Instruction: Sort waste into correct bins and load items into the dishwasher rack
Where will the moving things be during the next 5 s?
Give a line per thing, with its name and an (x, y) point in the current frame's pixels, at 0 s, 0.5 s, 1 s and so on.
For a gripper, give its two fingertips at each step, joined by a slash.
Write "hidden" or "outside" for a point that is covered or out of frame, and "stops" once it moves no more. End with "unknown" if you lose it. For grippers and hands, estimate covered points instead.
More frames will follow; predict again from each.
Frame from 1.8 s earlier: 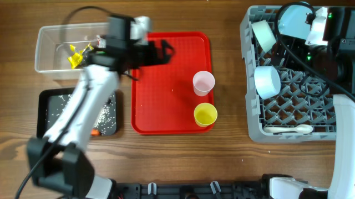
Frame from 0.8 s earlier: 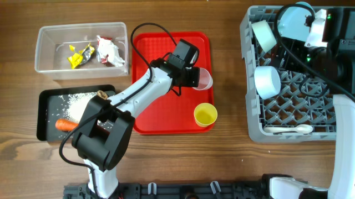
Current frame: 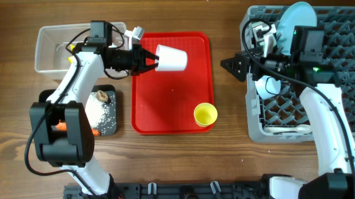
pale pink cup: (171, 59) (182, 62) (185, 63) (184, 61) (198, 58) (223, 54) (255, 58) (300, 77) (307, 82) (305, 85) (303, 87)
robot's left gripper: (165, 62)/(165, 62) (181, 67)/(181, 67) (180, 63)/(180, 63) (181, 61)/(181, 61) (179, 63)/(181, 62) (162, 72)/(170, 70) (154, 67)/(173, 65) stops
robot's right gripper: (221, 64)/(234, 56) (190, 69)/(200, 56) (186, 67)/(192, 58) (183, 69)/(187, 62) (184, 64)/(190, 58) (210, 64)/(222, 67) (271, 47)/(291, 53) (303, 71)/(321, 82) (302, 78)/(320, 89) (296, 81)/(318, 94) (293, 69)/(315, 85)

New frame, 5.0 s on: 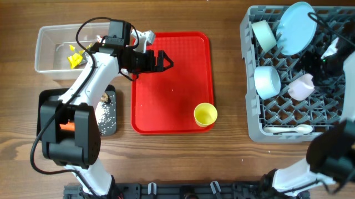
yellow cup: (205, 114) (205, 114) (205, 114) (205, 113) (190, 94) (177, 75) (179, 72) (179, 71) (178, 69) (185, 61) (238, 60)
robot's left gripper: (154, 67)/(173, 65) (156, 71)/(175, 68) (181, 94)/(200, 96) (182, 105)/(198, 109) (184, 111)/(184, 111) (169, 77)/(169, 77) (174, 71)/(174, 71) (174, 69)/(174, 69) (174, 67)/(174, 68) (169, 70)/(172, 71) (153, 65)/(170, 71)
robot's right gripper: (293, 69)/(315, 85) (245, 59)/(274, 62) (252, 59)/(284, 62) (253, 60)/(285, 63) (253, 60)/(285, 63) (214, 56)/(230, 51) (188, 72)/(191, 59) (177, 78)/(179, 65) (177, 76)/(179, 66) (184, 65)/(193, 58) (236, 58)/(251, 62)

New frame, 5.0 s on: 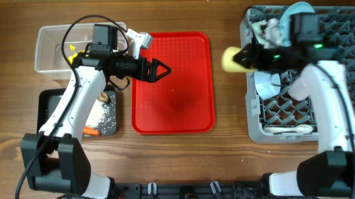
yellow cup: (238, 60) (277, 84) (316, 109) (311, 110) (306, 111) hidden hidden hidden (305, 111) stops
robot's right gripper: (236, 58)/(251, 62) (305, 78)/(326, 90) (311, 100)/(330, 113) (307, 104)/(325, 117) (299, 102)/(325, 121) (283, 78)/(316, 89) (236, 72)/(266, 77) (229, 74)/(259, 59) (229, 110)/(256, 97) (230, 112)/(258, 99) (230, 112)/(258, 99)

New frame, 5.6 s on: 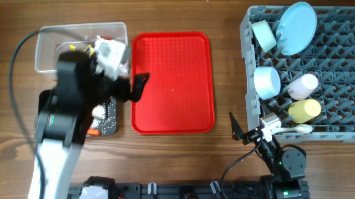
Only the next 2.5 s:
robot's left gripper: (119, 63)/(148, 75) (113, 98)/(141, 112) (113, 101)/(141, 114) stops

